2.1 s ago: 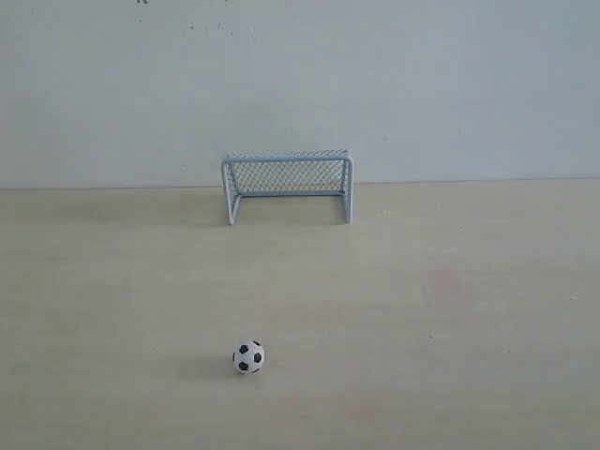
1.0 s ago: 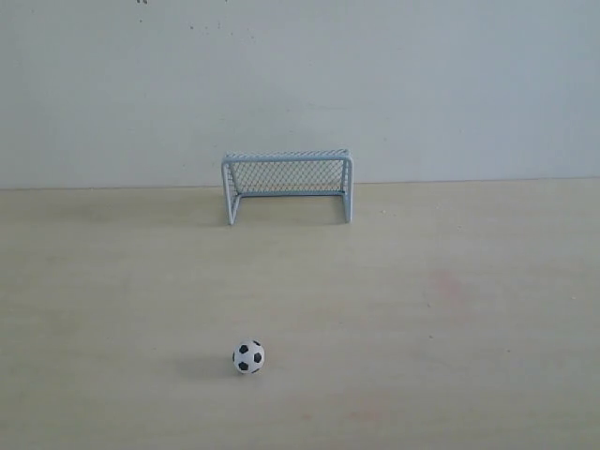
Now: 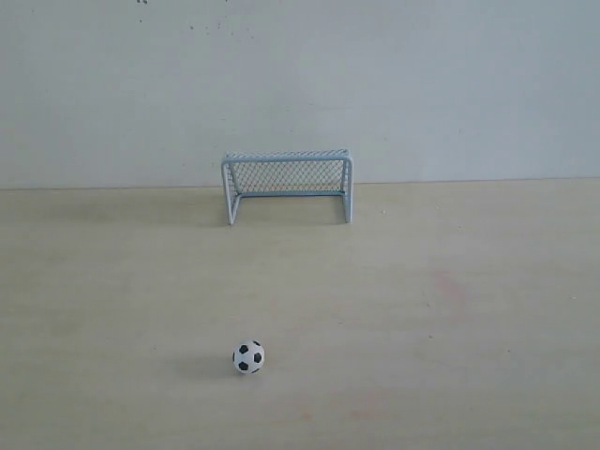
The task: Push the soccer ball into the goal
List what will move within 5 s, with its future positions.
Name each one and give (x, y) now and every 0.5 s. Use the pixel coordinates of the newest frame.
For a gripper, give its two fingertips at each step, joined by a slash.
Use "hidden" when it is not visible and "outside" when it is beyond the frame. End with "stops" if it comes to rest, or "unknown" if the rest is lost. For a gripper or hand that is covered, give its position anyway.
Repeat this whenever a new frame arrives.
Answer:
black and white soccer ball: (248, 357) (248, 357) (248, 357) (248, 357) (248, 357) (248, 357) (248, 357) (248, 357) (248, 357) (248, 357) (262, 324)
robot's left gripper: outside outside (14, 135)/(18, 137) (172, 315)/(172, 320) (191, 354)/(191, 358) (190, 383)/(190, 387) (213, 389)/(212, 393) (238, 371)/(238, 376) (237, 383)/(237, 387) (238, 378)/(238, 382) (236, 400)/(235, 404)

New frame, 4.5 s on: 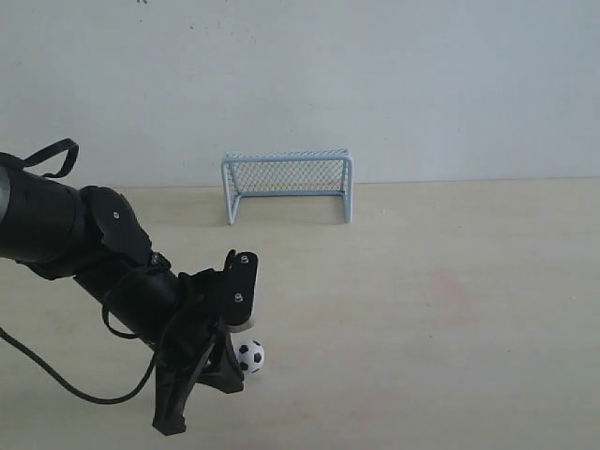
black and white soccer ball: (248, 357) (262, 324) (276, 291) (287, 262) (296, 236) (306, 210) (285, 214) (264, 217) (235, 229) (204, 249) (174, 273)
robot's left gripper: (238, 378)/(238, 382) (236, 400)/(235, 404) (236, 390)/(236, 394) (245, 323)/(245, 327) (150, 362)/(151, 366) (97, 313)/(101, 316) outside outside outside outside outside

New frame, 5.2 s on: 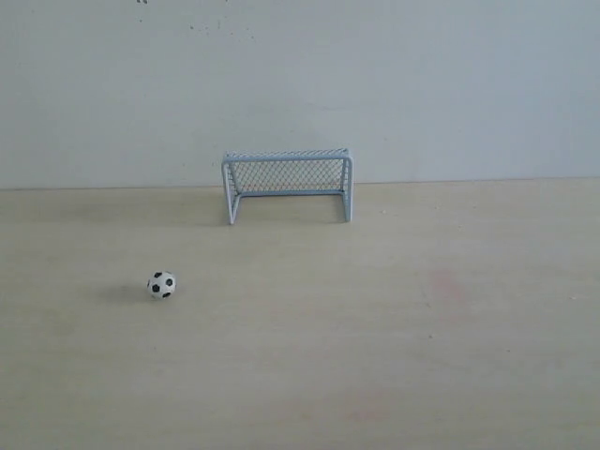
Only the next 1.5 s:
black and white soccer ball: (161, 285) (127, 317) (78, 366) (39, 405)

